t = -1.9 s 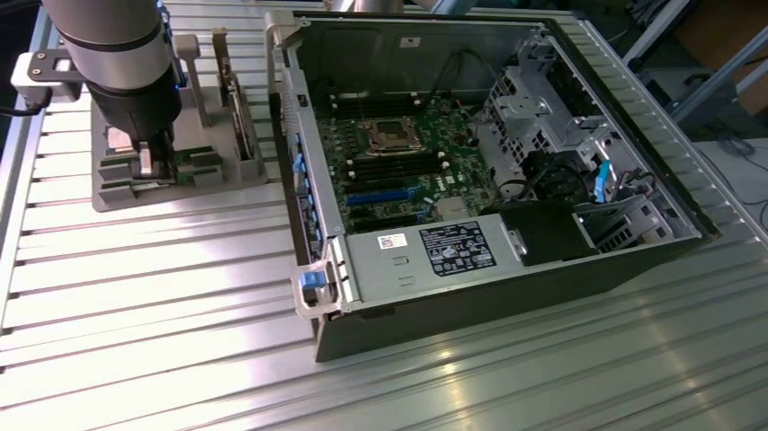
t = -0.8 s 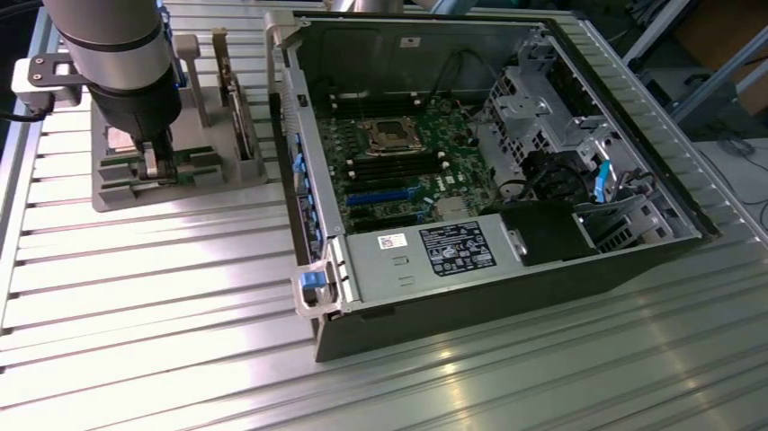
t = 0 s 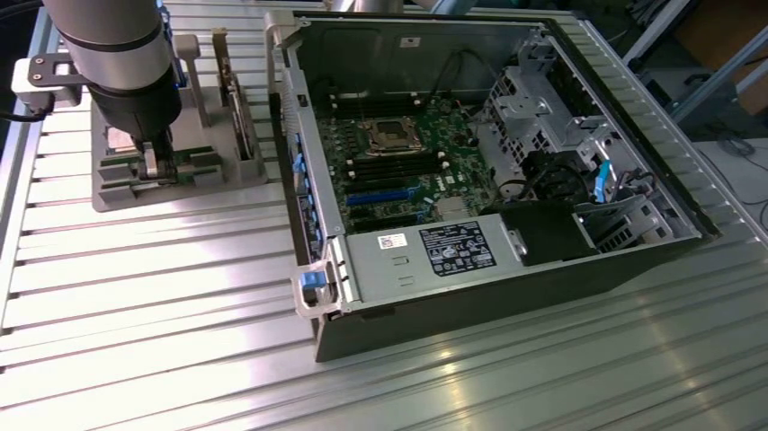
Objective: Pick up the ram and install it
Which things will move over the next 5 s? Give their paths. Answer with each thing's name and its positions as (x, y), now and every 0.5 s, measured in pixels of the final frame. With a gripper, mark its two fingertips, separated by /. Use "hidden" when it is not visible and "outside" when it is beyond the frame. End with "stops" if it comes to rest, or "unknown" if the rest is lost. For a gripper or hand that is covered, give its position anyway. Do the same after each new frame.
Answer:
gripper: (177, 228)/(177, 229) (177, 227)/(177, 229) (177, 226)/(176, 228) (176, 225)/(175, 226) (175, 223)/(175, 225) (175, 223)/(174, 224) (175, 222)/(174, 223) (174, 220)/(173, 222) (173, 219)/(173, 220) stops

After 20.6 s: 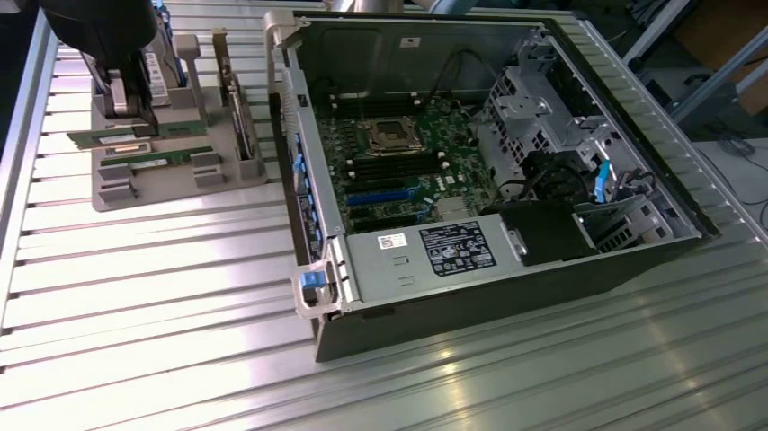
green RAM stick: (137, 134) (137, 134) (137, 133) (136, 132) (136, 131) (134, 128) (133, 125) (132, 122) stops
gripper: (156, 180)/(156, 182) (156, 180)/(156, 182) (156, 179)/(155, 181) (155, 178)/(154, 179) (155, 176)/(154, 178) (153, 173)/(152, 174) (152, 170)/(151, 172) (151, 168)/(150, 170) stops

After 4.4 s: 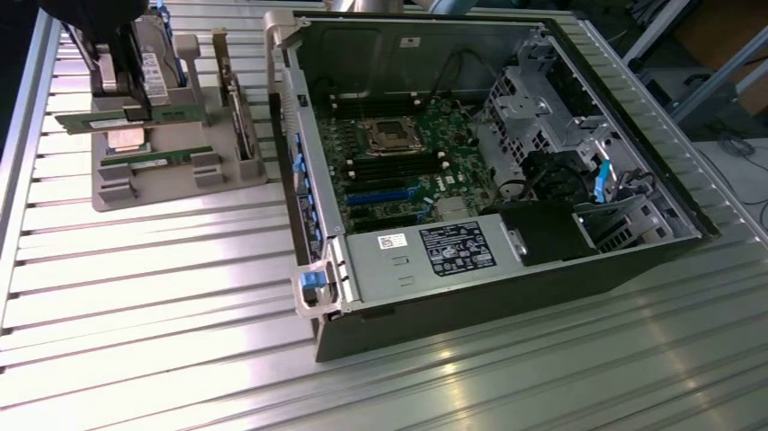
green RAM stick: (131, 119) (130, 117) (129, 115) (128, 114) (127, 112) (126, 110) (125, 108) (123, 106) stops
gripper: (150, 166)/(149, 167) (149, 164)/(148, 165) (149, 162)/(148, 164) (148, 160)/(147, 162) (147, 158)/(146, 160) (146, 157)/(145, 158) (145, 155)/(144, 156) (145, 153)/(144, 155) stops

